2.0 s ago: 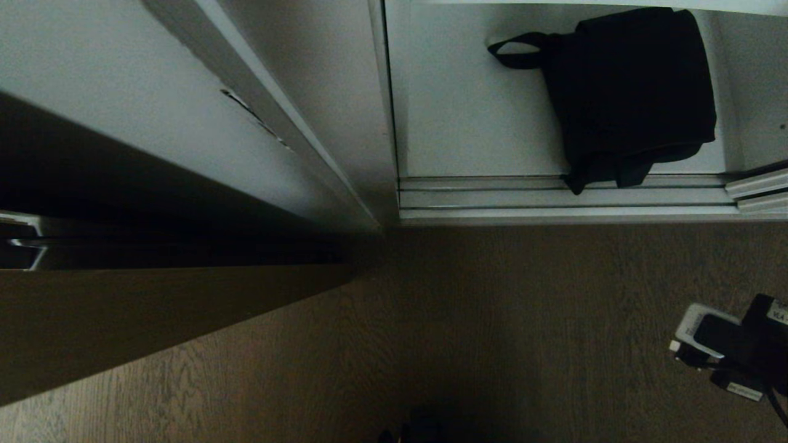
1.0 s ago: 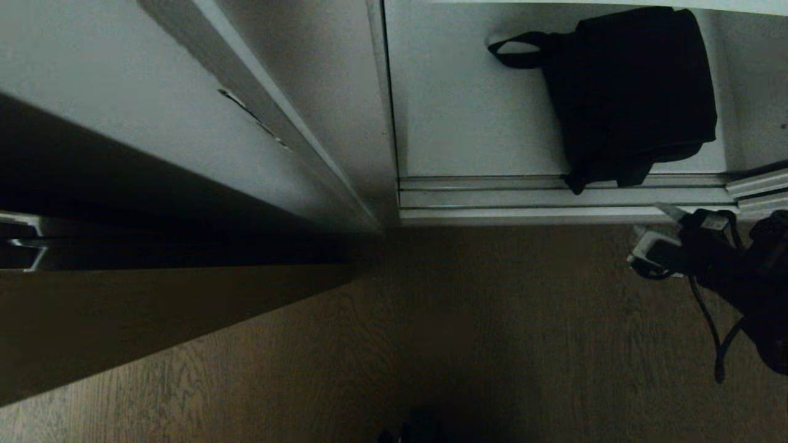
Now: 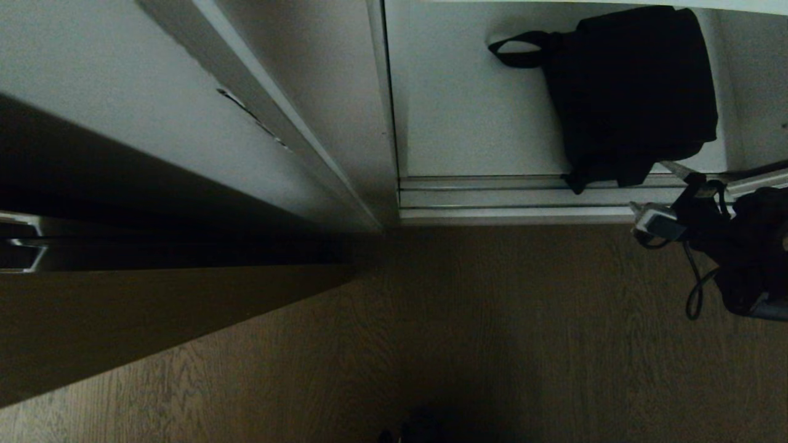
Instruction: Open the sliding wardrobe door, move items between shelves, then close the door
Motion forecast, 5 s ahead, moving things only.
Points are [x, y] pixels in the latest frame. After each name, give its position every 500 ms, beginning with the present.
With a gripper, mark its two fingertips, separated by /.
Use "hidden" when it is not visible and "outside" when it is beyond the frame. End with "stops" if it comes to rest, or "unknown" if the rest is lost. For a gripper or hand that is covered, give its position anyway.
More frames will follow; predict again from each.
black bag with strap: [628, 94] [627, 91] [624, 90] [620, 91] [623, 86] [631, 79] [632, 81] [631, 81] [634, 78] [647, 90] [666, 120]
robot's right gripper: [618, 204]/[647, 166] [605, 182]/[636, 145] [595, 172]/[626, 137] [593, 170]/[626, 136] [601, 157]/[637, 121] [619, 142]/[664, 101] [614, 148]/[657, 108] [618, 142]/[638, 124] [627, 130]/[632, 126] [643, 157]/[648, 152] [690, 139]/[696, 133]

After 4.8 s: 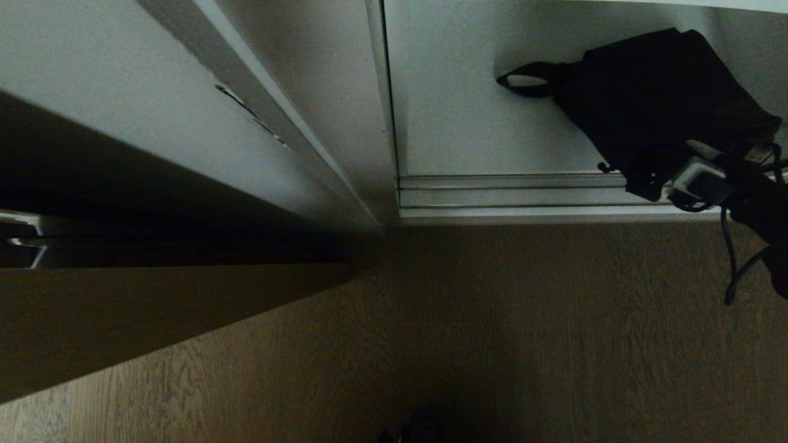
black bag with strap: [660, 108] [675, 138] [685, 172] [697, 191] [714, 207] [726, 184] [737, 129] [749, 59] [693, 34] hidden hidden
robot's right gripper: [670, 149]/[675, 143] [715, 149]/[723, 142] [769, 161]/[777, 153] outside outside stops

